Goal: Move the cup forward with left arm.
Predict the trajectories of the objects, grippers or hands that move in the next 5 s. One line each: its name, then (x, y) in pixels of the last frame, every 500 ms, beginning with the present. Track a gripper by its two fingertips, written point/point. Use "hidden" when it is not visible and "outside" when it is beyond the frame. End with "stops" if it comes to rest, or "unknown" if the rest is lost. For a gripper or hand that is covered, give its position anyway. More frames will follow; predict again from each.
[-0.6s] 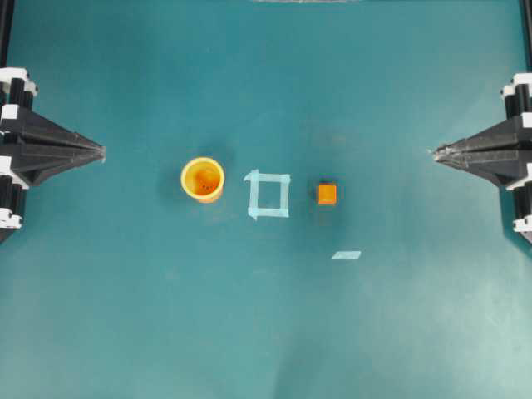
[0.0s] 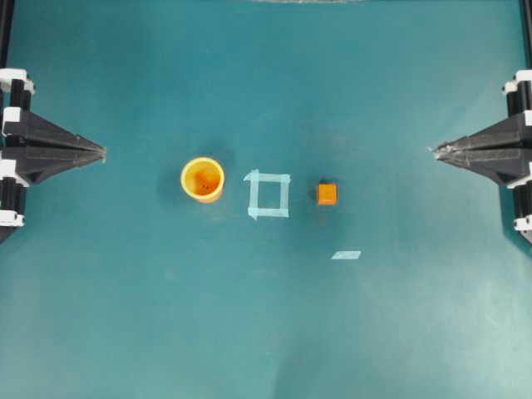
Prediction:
orange plastic cup: (203, 180) (203, 180) (203, 180) (203, 180) (203, 180) (204, 180) (206, 180) (209, 175) (207, 193) (203, 232) (195, 302)
robot's left gripper: (103, 146)/(102, 155) (106, 118)/(102, 185) (152, 147)/(148, 203) (177, 154)/(175, 205) (172, 141)/(175, 193) (189, 162)/(189, 213) (210, 157)/(211, 206) (217, 156)/(219, 197) (217, 170)/(217, 212) (218, 213)/(210, 257) (213, 282)/(195, 326)

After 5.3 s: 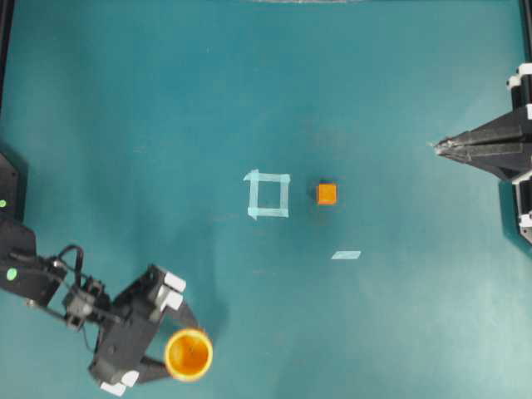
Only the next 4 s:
orange plastic cup: (189, 355) (181, 386) (180, 388) stops
robot's left gripper: (209, 335)/(185, 377) (204, 381)/outside stops

